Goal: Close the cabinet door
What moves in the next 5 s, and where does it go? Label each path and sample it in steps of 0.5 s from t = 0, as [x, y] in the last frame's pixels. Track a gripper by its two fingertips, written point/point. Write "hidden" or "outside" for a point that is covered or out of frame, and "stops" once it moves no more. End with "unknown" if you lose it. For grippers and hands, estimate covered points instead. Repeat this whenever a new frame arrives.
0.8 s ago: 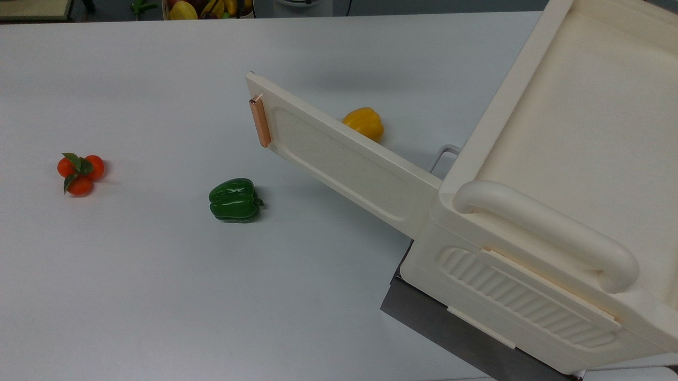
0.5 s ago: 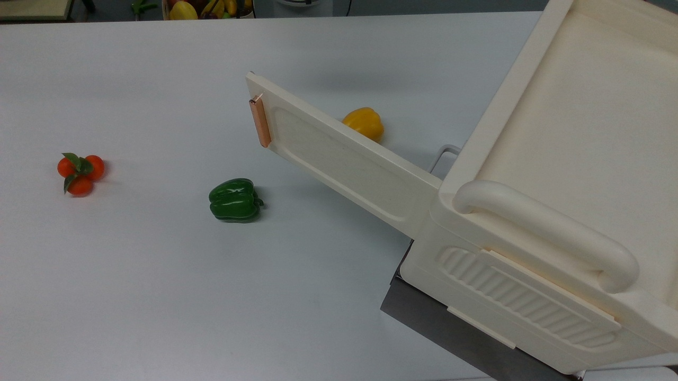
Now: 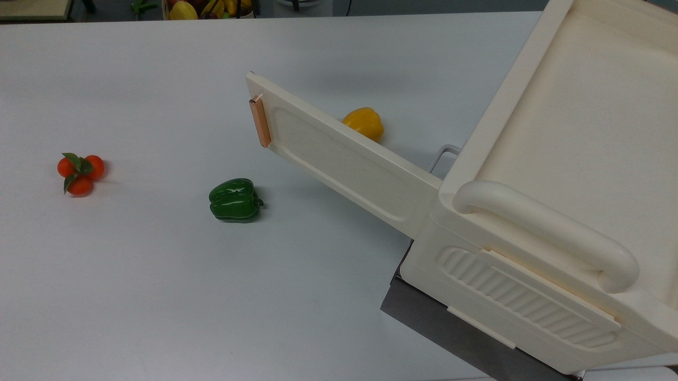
cream cabinet door with copper handle: [341, 159] [341, 159] [341, 159] [341, 159] [342, 158] [349, 152] [373, 135] [392, 130] [428, 124] [470, 128] [482, 133]
gripper: [258, 13]/[295, 10] [280, 14]/[281, 13] [261, 49]/[262, 49] [206, 92]/[206, 91] [210, 137]/[210, 137] [259, 134]/[259, 134] [294, 115]/[295, 115] [354, 100]/[354, 99] [411, 88]/[411, 88] [455, 77]/[456, 76] [496, 79]/[497, 79]

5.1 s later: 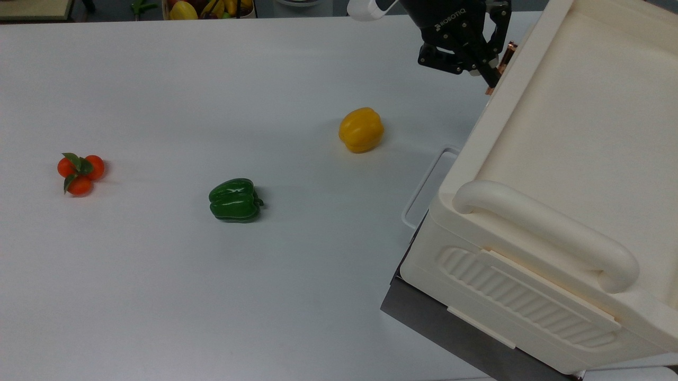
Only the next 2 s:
gripper: [500, 81]/[501, 81] [507, 82]/[508, 81] [451, 75]/[459, 72] [340, 33]/[392, 21] [257, 2]/outside

